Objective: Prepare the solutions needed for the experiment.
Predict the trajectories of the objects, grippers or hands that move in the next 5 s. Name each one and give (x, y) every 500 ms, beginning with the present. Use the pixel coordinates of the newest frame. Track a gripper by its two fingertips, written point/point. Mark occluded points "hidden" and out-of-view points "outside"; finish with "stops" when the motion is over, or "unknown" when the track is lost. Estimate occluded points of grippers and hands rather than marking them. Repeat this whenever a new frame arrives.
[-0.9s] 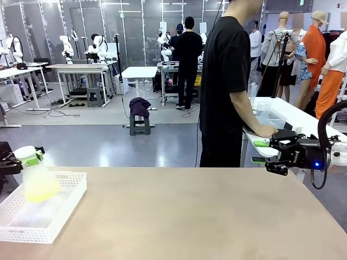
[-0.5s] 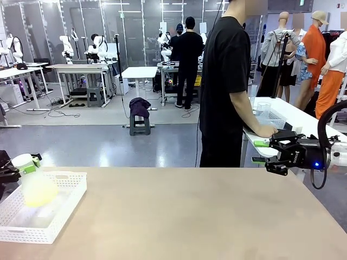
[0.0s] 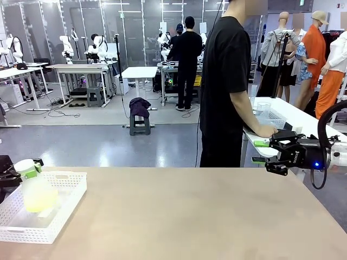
conical flask with yellow liquid: (37, 187) (40, 190) (42, 192) (44, 194) stops
robot's left gripper: (39, 174)/(43, 170) (43, 177)/(47, 174) (48, 180)/(52, 177) (48, 184)/(56, 178) (38, 190)/(55, 177) (33, 191)/(52, 177) (33, 191)/(52, 177) (31, 191)/(50, 177) (0, 192)/(20, 178) outside/(6, 175) outside/(2, 175)

